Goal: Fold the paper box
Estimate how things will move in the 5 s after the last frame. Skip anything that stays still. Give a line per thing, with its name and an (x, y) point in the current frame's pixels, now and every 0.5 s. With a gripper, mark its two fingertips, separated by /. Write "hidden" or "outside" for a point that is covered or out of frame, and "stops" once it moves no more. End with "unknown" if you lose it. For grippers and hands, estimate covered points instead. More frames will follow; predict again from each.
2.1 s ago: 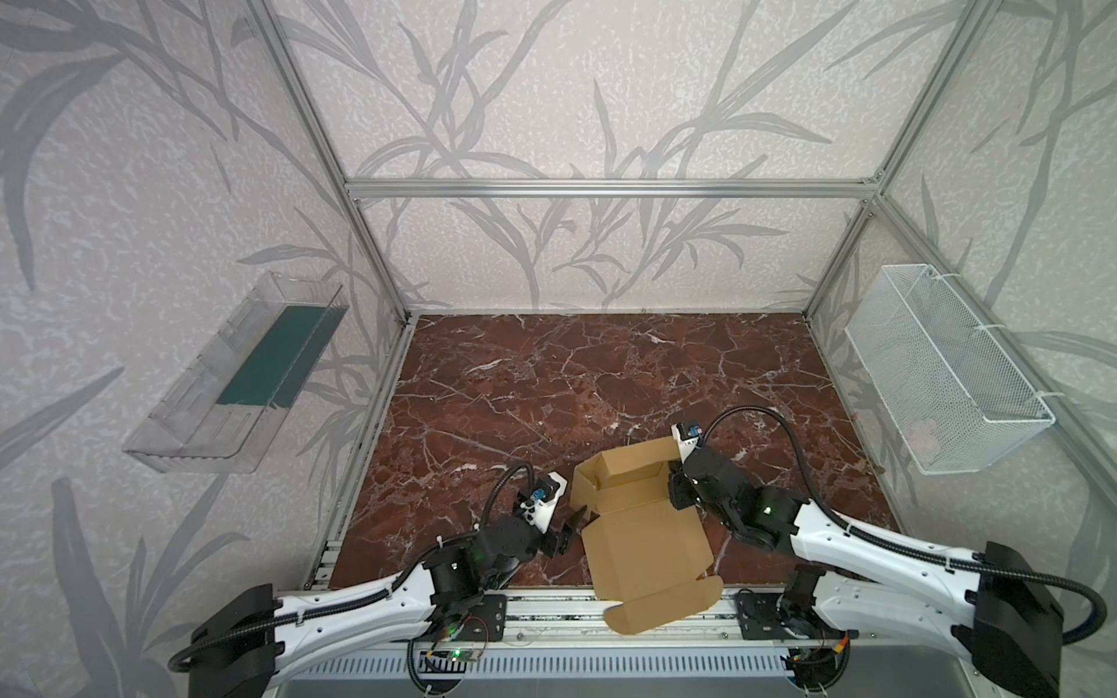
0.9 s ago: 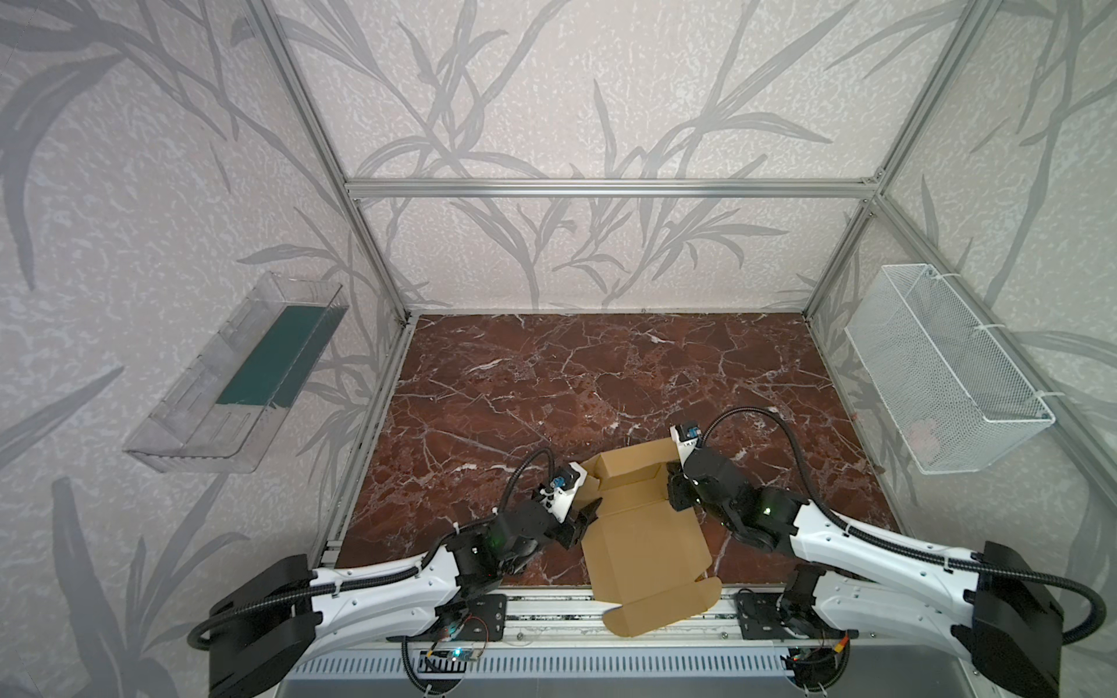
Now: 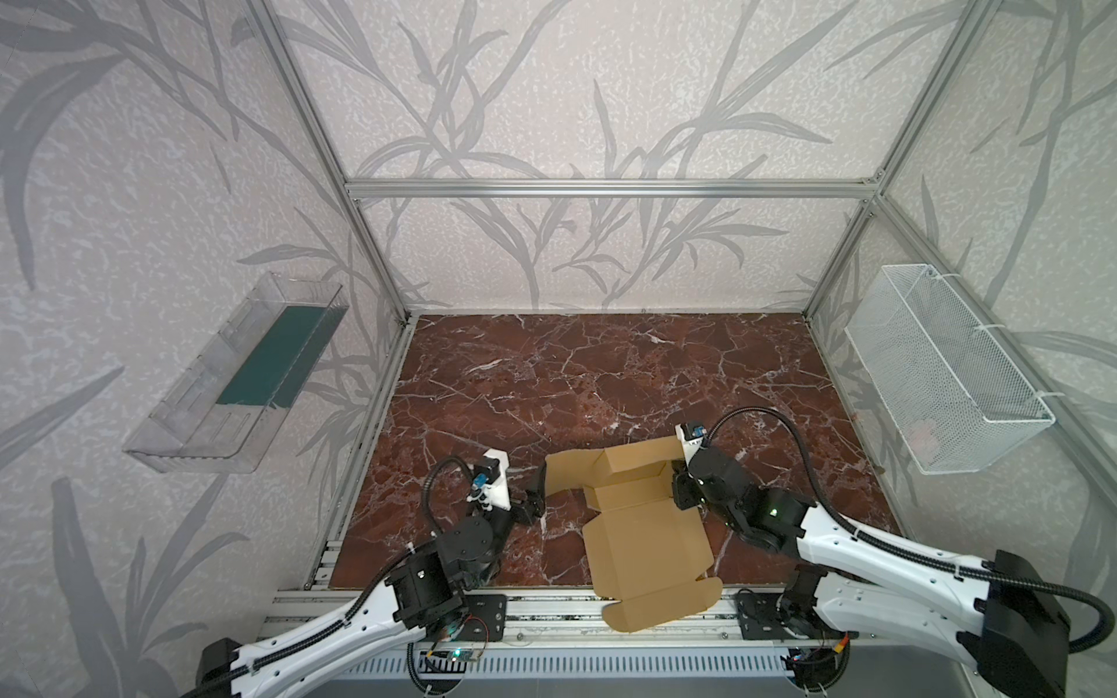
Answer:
robot's left gripper: (510, 455)/(545, 462) (505, 455)/(543, 463) (546, 462)/(579, 479) (560, 472)/(591, 492) (570, 479)/(599, 501) (578, 487)/(604, 511) (580, 484)/(607, 507) (585, 474)/(607, 490) (588, 465)/(609, 478) (596, 463)/(612, 472) (598, 461)/(604, 464)

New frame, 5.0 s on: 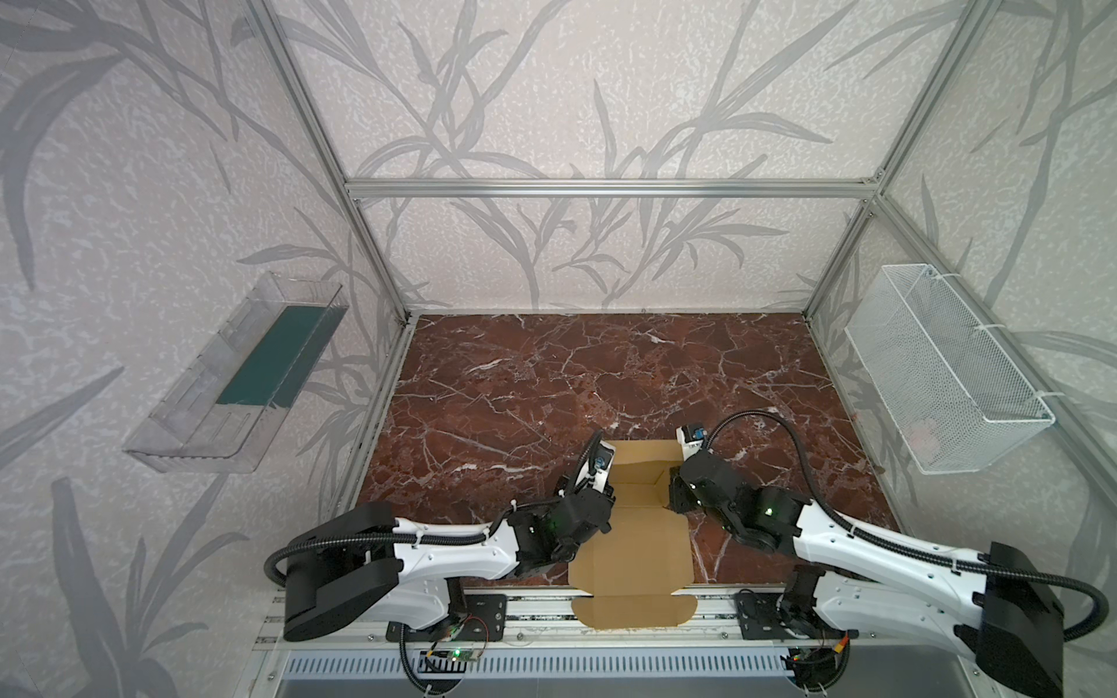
robot's right gripper: (671, 472)/(673, 471) (670, 473)/(673, 473) (666, 476)/(673, 475) (662, 477)/(677, 475) (697, 482)/(716, 479) (724, 457)/(754, 453) (680, 463)/(702, 460) (707, 483)/(728, 476) (685, 502)/(703, 491) (672, 497)/(686, 485) (667, 494)/(678, 486)

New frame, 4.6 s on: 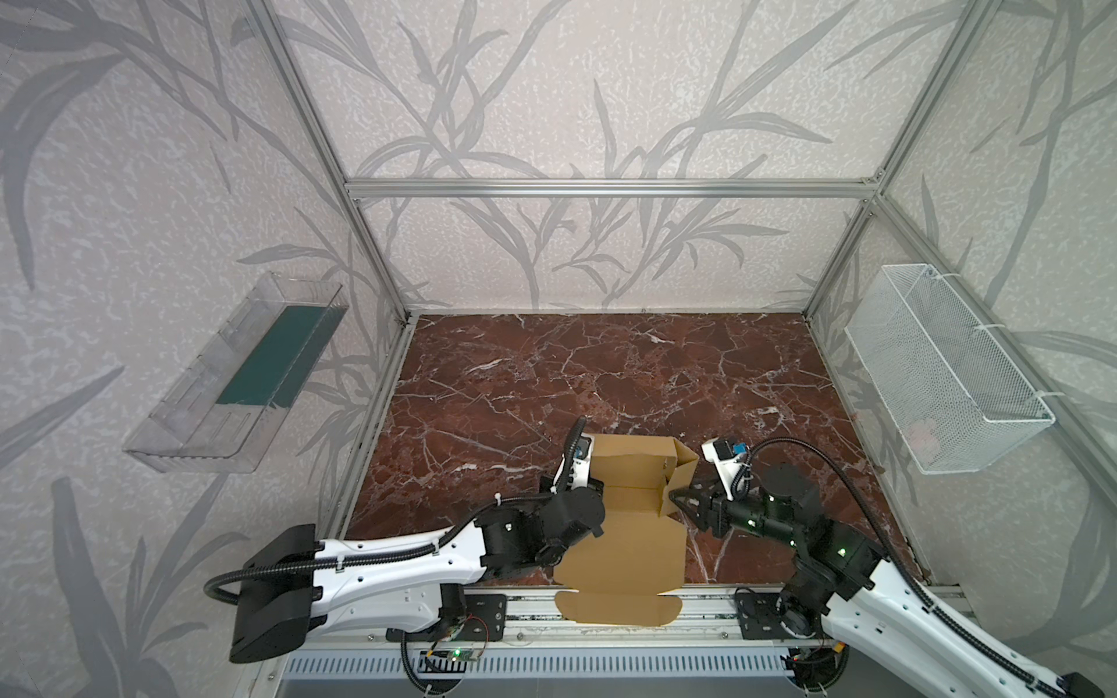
robot's right gripper: (669, 496)/(681, 486) (666, 492)/(678, 484) (667, 481)/(679, 475) (661, 473)/(673, 468) (663, 472)/(677, 466) (661, 469)/(672, 465) (675, 460)/(678, 460) (679, 455)/(682, 455) (678, 458)/(689, 458) (675, 461)/(687, 461) (684, 467)/(705, 468)

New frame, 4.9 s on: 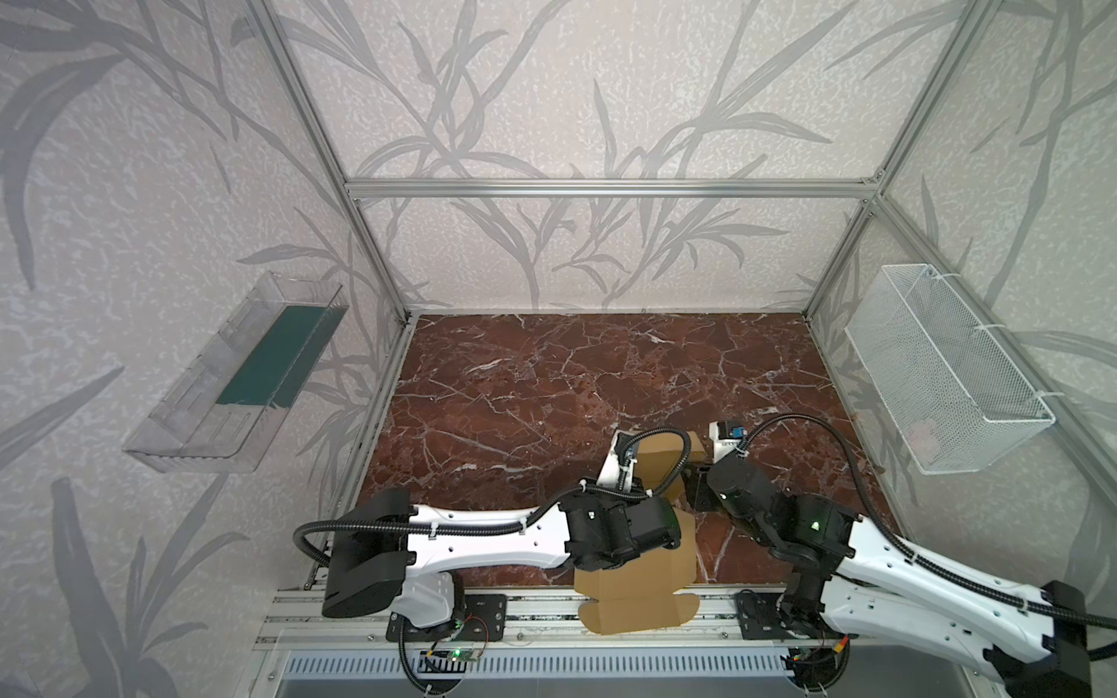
brown cardboard box: (646, 529) (638, 526) (640, 523) (649, 524) (652, 525) (656, 527) (656, 526) (651, 535) (635, 546) (624, 536) (622, 520)
robot's left gripper: (607, 458)/(608, 458) (593, 454)/(594, 454) (599, 457)/(600, 458) (615, 461)/(616, 461) (615, 463)/(616, 463) (628, 465)/(629, 466) (629, 460)/(630, 460) (634, 457)/(635, 457) (628, 463)/(629, 463) (616, 459)/(617, 459) (596, 438)/(597, 438)
robot's right gripper: (681, 465)/(702, 466) (722, 461)/(749, 460) (726, 431)/(756, 435) (686, 447)/(709, 451) (678, 446)/(695, 451) (685, 436)/(699, 442) (672, 449)/(679, 454) (665, 459)/(671, 463) (671, 461)/(679, 467) (657, 473)/(665, 477) (699, 436)/(708, 444)

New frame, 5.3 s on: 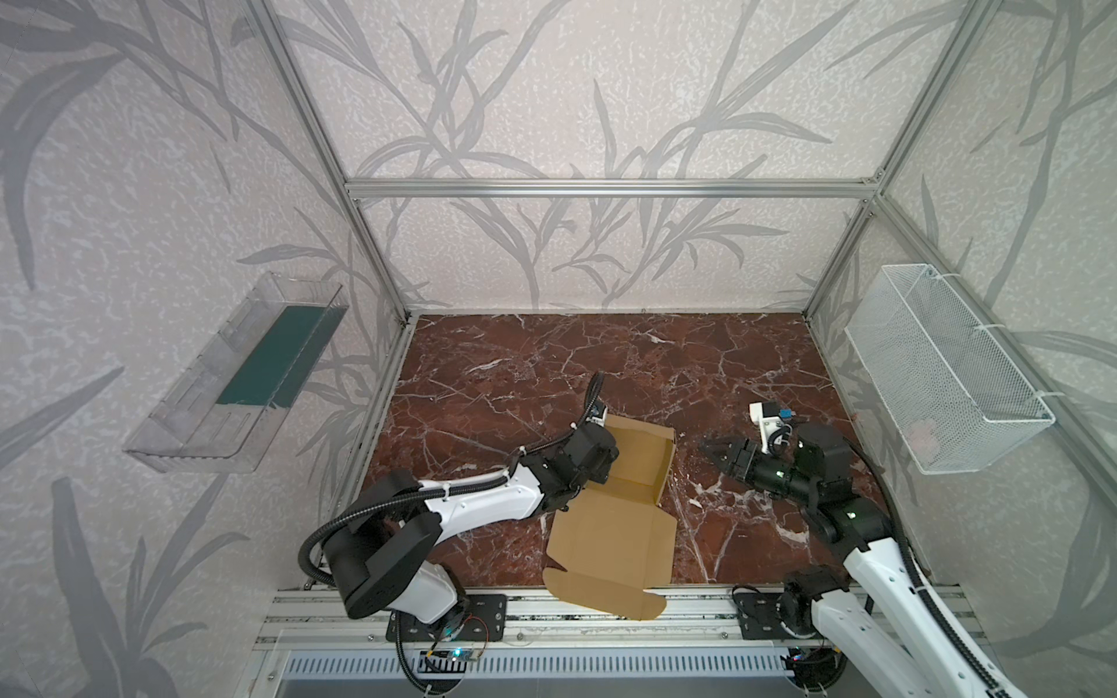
robot's left gripper: (596, 442)/(597, 443) (589, 445)/(599, 448) (578, 457)/(594, 462) (578, 463)/(592, 468) (584, 463)/(585, 464) (590, 461)/(591, 461) (608, 464)/(609, 465) (613, 466)/(614, 466) (606, 462)/(607, 462) (581, 462)/(582, 463) (574, 457)/(575, 457)
robot's right gripper: (699, 444)/(711, 452) (699, 446)/(711, 454) (696, 452)/(707, 461) (689, 460)/(700, 466) (686, 456)/(699, 464) (668, 449)/(681, 458) (642, 459)/(654, 464) (639, 463)/(650, 469) (664, 447)/(674, 455) (701, 440)/(712, 451) (705, 448)/(720, 458)

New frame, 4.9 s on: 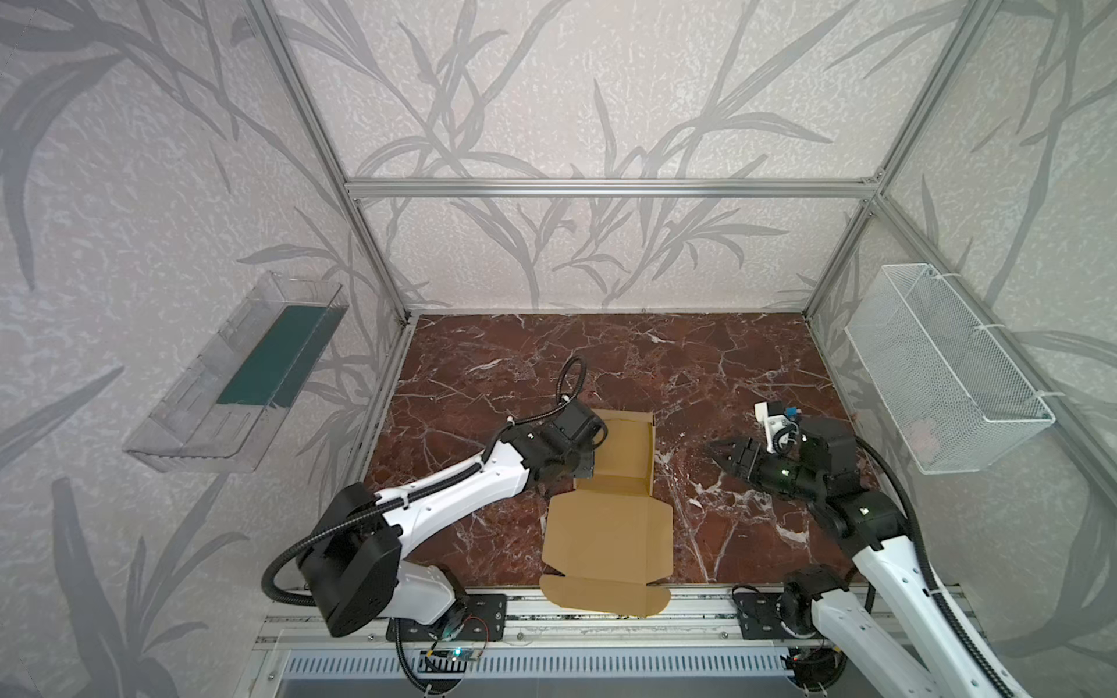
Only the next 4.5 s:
brown cardboard box: (609, 515) (606, 518) (597, 519) (588, 519) (579, 520) (579, 520) (580, 519) (581, 516) (592, 481) (611, 455)
robot's left gripper: (576, 456)/(577, 457) (576, 463)/(577, 464) (570, 454)/(578, 456) (564, 463)/(574, 465) (541, 451)/(567, 455) (471, 437)/(523, 440) (467, 441)/(519, 443) (466, 440)/(518, 442) (461, 439)/(514, 440) (462, 457)/(511, 446)
robot's right gripper: (705, 446)/(720, 456) (705, 452)/(720, 461) (701, 456)/(716, 464) (686, 471)/(703, 474) (656, 482)/(676, 469) (616, 495)/(634, 471) (613, 486)/(628, 465) (642, 461)/(658, 448) (664, 460)/(681, 453) (666, 493)/(685, 489)

